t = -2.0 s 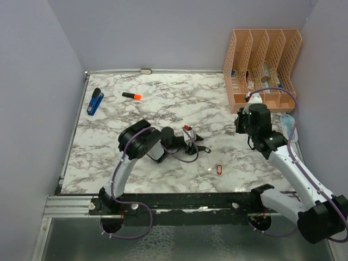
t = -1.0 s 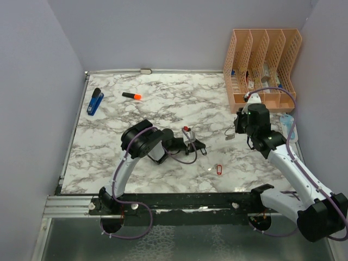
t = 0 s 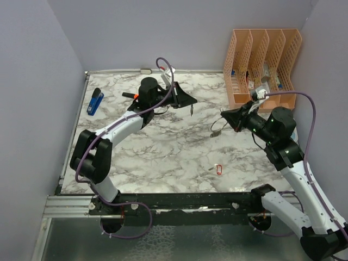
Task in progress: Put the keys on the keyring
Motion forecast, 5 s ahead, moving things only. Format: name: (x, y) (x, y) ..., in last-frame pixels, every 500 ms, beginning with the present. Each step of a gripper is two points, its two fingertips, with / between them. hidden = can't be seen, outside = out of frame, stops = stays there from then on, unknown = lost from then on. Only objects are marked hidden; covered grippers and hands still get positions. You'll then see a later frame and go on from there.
large metal keyring with clips: (217, 128) (189, 134) (185, 126) (183, 122) (181, 121) (183, 116) (182, 115) (181, 113) (182, 114) (179, 115) (180, 117)
key with black tag: (192, 109) (188, 111) (187, 109) (185, 107) (185, 105) stops
robot's left gripper: (196, 100)/(196, 100) (187, 104)/(187, 104) (186, 106)/(186, 105) (187, 103)/(187, 103) (186, 101)/(186, 101) stops
robot's right gripper: (222, 112)/(222, 112) (192, 123)/(193, 123) (183, 118)/(184, 117) (181, 109)/(181, 109) (184, 107)/(184, 107) (186, 103)/(186, 103) (184, 104)/(185, 104) (183, 103)/(184, 103) (184, 103)/(184, 103) (181, 105)/(181, 105) (182, 106)/(183, 106)

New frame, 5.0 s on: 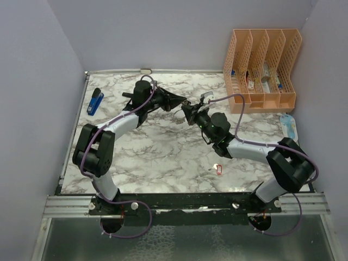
large metal keyring with clips: (179, 116) (183, 125) (198, 133) (206, 132) (213, 136) (203, 132) (197, 133) (185, 144) (181, 143) stops
key with black tag: (187, 103) (187, 115) (202, 128) (208, 133) (212, 128) (204, 139) (194, 132) (182, 138) (179, 131) (175, 130) hidden
robot's left gripper: (186, 99)/(186, 98) (183, 107)/(186, 99) (174, 113)/(180, 107) (169, 112)/(176, 107) (167, 111)/(174, 106) (165, 110)/(172, 106) (164, 111)/(171, 106) (162, 109)/(169, 104) (159, 109)/(167, 104) (169, 103)/(179, 103) (199, 141)/(205, 150)
robot's right gripper: (182, 106)/(183, 106) (186, 114)/(186, 114) (206, 125)/(207, 125) (213, 130)/(213, 130) (214, 126)/(214, 126) (205, 133)/(205, 133) (199, 123)/(200, 123) (187, 140)/(188, 140) (181, 129)/(183, 129) (210, 125)/(213, 125) (253, 115)/(256, 117)

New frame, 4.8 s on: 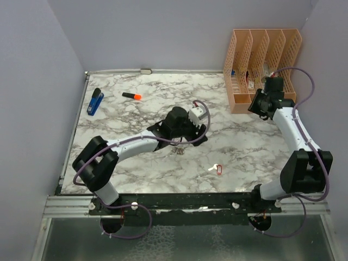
robot's left gripper: (200, 130)/(207, 138) (200, 147)/(206, 159) (209, 156)/(213, 169) (216, 160)/(219, 173) (220, 160)/(222, 171) (222, 160)/(224, 169) (222, 165)/(222, 166) (218, 157)/(218, 157) (203, 129)/(204, 130) (215, 160)/(216, 166) (216, 161)/(217, 167)
robot's right gripper: (248, 109)/(252, 111) (253, 118)/(255, 119) (251, 121)/(252, 122) (249, 122)/(250, 123) (249, 123)/(250, 123) (249, 123)/(249, 123) (249, 123)/(249, 123) (246, 122)/(247, 122) (236, 119)/(240, 120) (234, 121)/(240, 121) (234, 121)/(239, 122)

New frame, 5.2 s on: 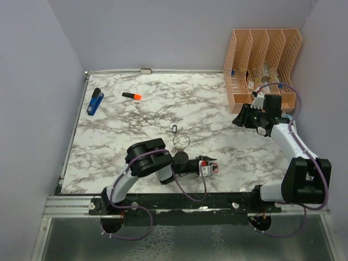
robot's left gripper: (217, 161)/(218, 167) (217, 164)/(217, 170) (216, 161)/(217, 167) (217, 163)/(217, 168) (218, 165)/(218, 167) (218, 165)/(218, 165) (216, 162)/(216, 162) (216, 160)/(216, 160) stops

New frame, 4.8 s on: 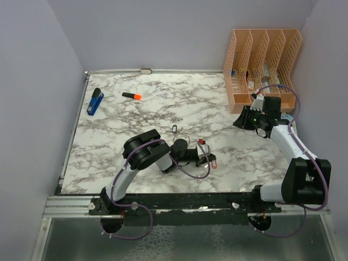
key with red tag: (213, 163) (213, 163) hidden (172, 107) (151, 98) (135, 94) (129, 94) (127, 95) (125, 94) (123, 94) (121, 94)
robot's left gripper: (216, 158)/(216, 159) (216, 159)/(216, 159) (209, 138)/(209, 138) (183, 108)/(184, 109) (150, 87)/(150, 88) (130, 83)/(130, 83) (129, 84)/(129, 84) (127, 86)/(127, 86) (122, 85)/(122, 85) stops
robot's right gripper: (234, 124)/(238, 124) (236, 123)/(237, 124) (229, 106)/(233, 106) (213, 98)/(228, 85) (195, 114)/(203, 107) (189, 139)/(192, 134) (187, 151)/(189, 147) (181, 151)/(182, 145) (186, 150)/(187, 144) (179, 152)/(180, 146) (163, 150)/(164, 145)

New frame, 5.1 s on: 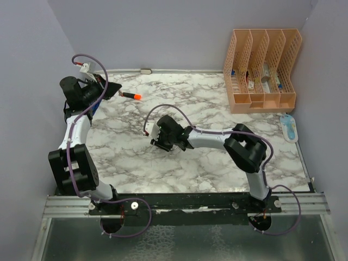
large metal keyring with clips: hidden hidden hidden (166, 141) hidden hidden hidden hidden hidden (155, 134) (155, 134)
robot's right gripper: (159, 148)/(160, 143) (157, 146)/(158, 142) (155, 149)/(155, 145) (152, 143)/(152, 140) (154, 145)/(154, 142) (154, 145)/(154, 144) (155, 146)/(155, 144) (158, 149)/(158, 146) (159, 147)/(159, 146) (149, 128)/(152, 124) (150, 132)/(152, 129)

